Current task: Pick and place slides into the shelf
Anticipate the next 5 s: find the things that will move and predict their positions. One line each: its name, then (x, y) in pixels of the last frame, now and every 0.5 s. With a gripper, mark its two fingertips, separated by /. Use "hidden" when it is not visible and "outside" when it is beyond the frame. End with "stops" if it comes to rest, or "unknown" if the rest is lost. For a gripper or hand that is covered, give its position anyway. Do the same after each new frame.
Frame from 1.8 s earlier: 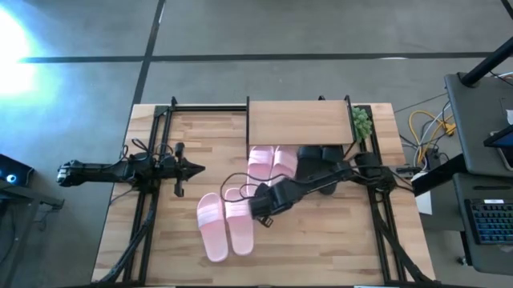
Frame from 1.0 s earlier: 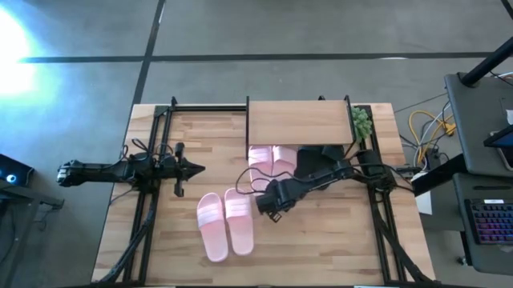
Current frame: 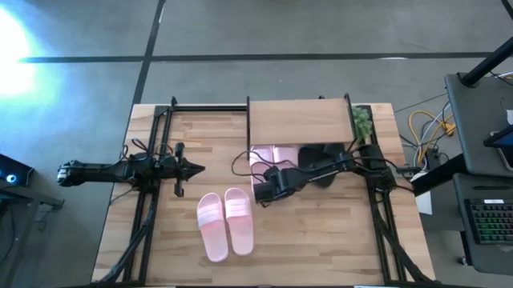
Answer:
robot's left gripper: (206, 169)/(206, 169) (206, 169)/(206, 169) (206, 169)/(206, 169) (206, 169)/(206, 169) (204, 168)/(204, 168) (199, 159)/(199, 159) (192, 159)/(192, 159) (192, 176)/(192, 176) (213, 193)/(213, 193) (202, 213)/(202, 213) (205, 220)/(205, 221)
robot's right gripper: (279, 189)/(279, 189) (267, 192)/(267, 192) (245, 220)/(246, 216) (241, 220)/(244, 208) (244, 215)/(250, 203) (252, 211)/(260, 199) (258, 210)/(267, 200) (262, 212)/(272, 203) (266, 177)/(277, 168) (295, 153)/(305, 145) (318, 156)/(329, 149)

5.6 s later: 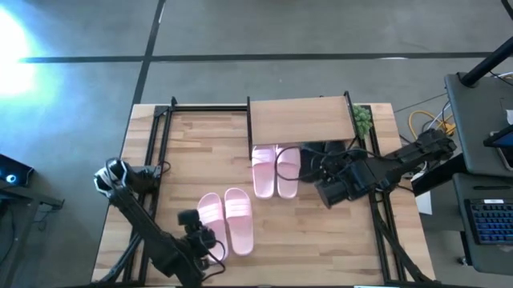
pink slide sandal: (212, 226) (213, 226) (213, 225) (215, 222) (215, 220) (246, 183) (275, 141) (277, 123) (280, 122) (276, 120) (275, 120)
robot's left gripper: (209, 231)/(211, 241) (208, 221)/(212, 230) (208, 210)/(212, 218) (213, 212)/(214, 213) (211, 205)/(211, 205) (245, 162)/(245, 162) (271, 121)/(271, 121) (273, 106)/(273, 106) (278, 107)/(278, 108) (278, 103)/(282, 109) (273, 127)/(276, 136)
robot's right gripper: (326, 170)/(336, 161) (327, 174)/(336, 165) (326, 175)/(336, 166) (325, 175)/(335, 167) (318, 176)/(328, 168) (324, 166)/(332, 157) (335, 150)/(342, 142) stops

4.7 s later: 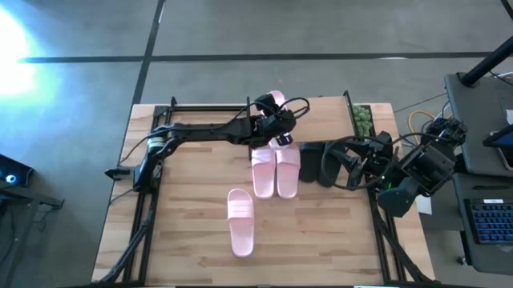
pink slide sandal: (241, 222) (241, 222) (241, 222) (241, 222) (241, 222) (241, 222) (241, 222) (240, 221) (238, 223) (244, 213) (254, 182)
robot's left gripper: (281, 106)/(285, 113) (252, 156)/(252, 165) (230, 211)/(230, 220) (220, 216)/(221, 222) (211, 206)/(213, 210) (201, 198)/(202, 202) (198, 195)/(199, 199) (198, 195)/(198, 199) (198, 194)/(198, 199) (198, 194)/(198, 198) (204, 198)/(204, 202)
robot's right gripper: (335, 151)/(342, 142) (335, 152)/(343, 143) (328, 169)/(335, 160) (313, 200)/(321, 191) (279, 225)/(284, 214) (254, 225)/(259, 214) (245, 226)/(247, 216) (240, 213)/(244, 203) (238, 208)/(239, 207) (250, 197)/(250, 197) (264, 176)/(264, 176)

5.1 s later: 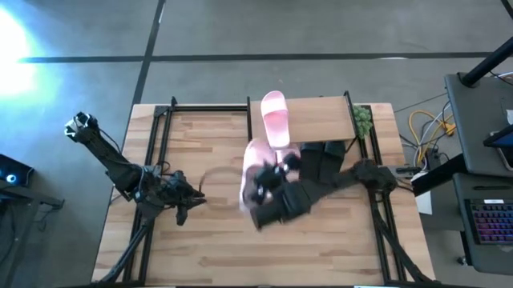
pink slide sandal: (256, 176) (275, 128) (311, 113) (315, 113) (312, 117) stops
robot's left gripper: (205, 197)/(206, 201) (203, 190)/(204, 194) (205, 180)/(206, 184) (213, 172)/(214, 175) (216, 167)/(217, 171) (219, 168)/(220, 171) (221, 163)/(223, 166) (246, 134)/(246, 134) (257, 118)/(257, 118) (260, 114)/(260, 114) (267, 112)/(267, 112)
robot's right gripper: (265, 163)/(265, 163) (283, 111)/(283, 111) (316, 92)/(316, 92) (317, 101)/(317, 101) (310, 103)/(310, 103) (312, 106)/(312, 101) (317, 108)/(319, 99) (327, 108)/(328, 107) (338, 109)/(338, 109) stops

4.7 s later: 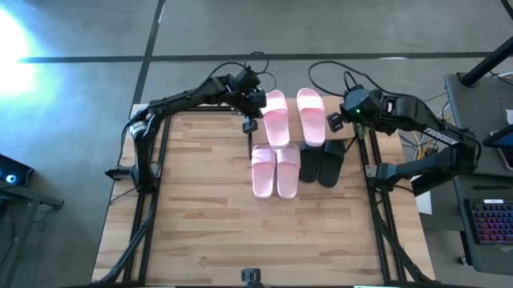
pink slide sandal: (276, 119) (285, 118) (286, 118) (286, 118) (285, 118) (285, 118) (285, 118) (283, 118) stops
robot's left gripper: (262, 115)/(262, 115) (273, 111)/(273, 111) (274, 113)/(274, 113) (273, 115)/(273, 115) (261, 121)/(261, 121) (260, 118)/(260, 118) (258, 126)/(258, 126) (255, 127)/(255, 127) stops
robot's right gripper: (340, 106)/(340, 106) (340, 106)/(340, 106) (341, 106)/(341, 106) (341, 106)/(341, 106) (344, 114)/(344, 114) (357, 124)/(357, 124) (354, 131)/(354, 131) (355, 124)/(355, 124) (360, 125)/(364, 124) (354, 130)/(361, 128) (347, 135)/(353, 134)

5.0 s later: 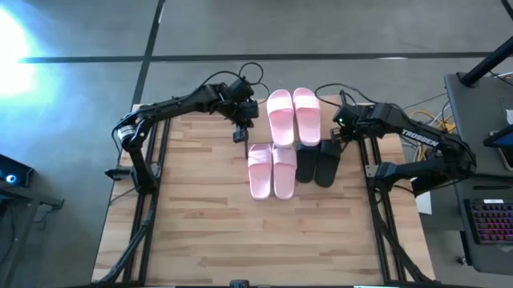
robot's right gripper: (347, 135)/(353, 134) (353, 139)/(355, 139) (354, 140)/(354, 140) (350, 135)/(356, 133) (348, 132)/(355, 130) (348, 131)/(354, 130) (351, 133)/(352, 133) (351, 140)/(353, 140) (350, 148)/(352, 147) (351, 142)/(356, 141) (351, 155)/(358, 151)

